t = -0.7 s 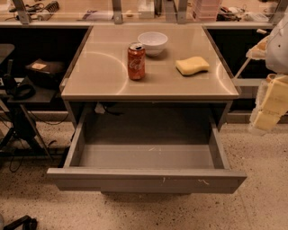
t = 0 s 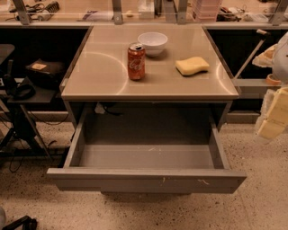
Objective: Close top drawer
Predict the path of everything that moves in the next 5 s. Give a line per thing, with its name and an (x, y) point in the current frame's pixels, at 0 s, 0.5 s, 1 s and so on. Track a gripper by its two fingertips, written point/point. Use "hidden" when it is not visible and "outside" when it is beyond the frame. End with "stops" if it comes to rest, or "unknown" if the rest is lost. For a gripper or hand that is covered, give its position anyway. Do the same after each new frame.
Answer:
robot gripper with cream fingers: (253, 62)/(262, 140) outside outside outside outside (254, 199)/(270, 228) (242, 199)/(256, 228) (201, 203)/(210, 228) (173, 196)/(184, 228) (173, 180)/(185, 228) (174, 177)/(186, 228)

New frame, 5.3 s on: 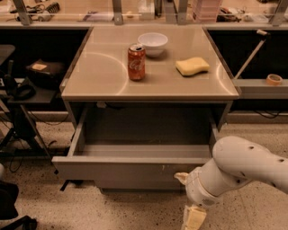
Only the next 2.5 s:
gray top drawer: (147, 144) (147, 136) (147, 136) (147, 133) (147, 128) (147, 124)
robot gripper with cream fingers: (175, 175)/(187, 228) (165, 162)/(174, 218) (166, 160)/(174, 216) (179, 151)/(185, 195) (184, 137)/(187, 181) (183, 129)/(185, 170)

